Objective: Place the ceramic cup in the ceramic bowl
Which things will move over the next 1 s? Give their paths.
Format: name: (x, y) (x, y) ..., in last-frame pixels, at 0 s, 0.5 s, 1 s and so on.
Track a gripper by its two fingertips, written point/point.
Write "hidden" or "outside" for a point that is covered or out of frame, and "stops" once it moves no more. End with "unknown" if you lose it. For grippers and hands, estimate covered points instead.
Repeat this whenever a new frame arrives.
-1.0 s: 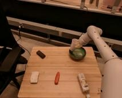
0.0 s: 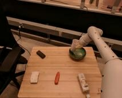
white ceramic cup: (74, 45) (75, 46) (75, 49)
robot's right gripper: (76, 48)/(76, 47) (77, 51)/(77, 45) (78, 52)/(78, 42)

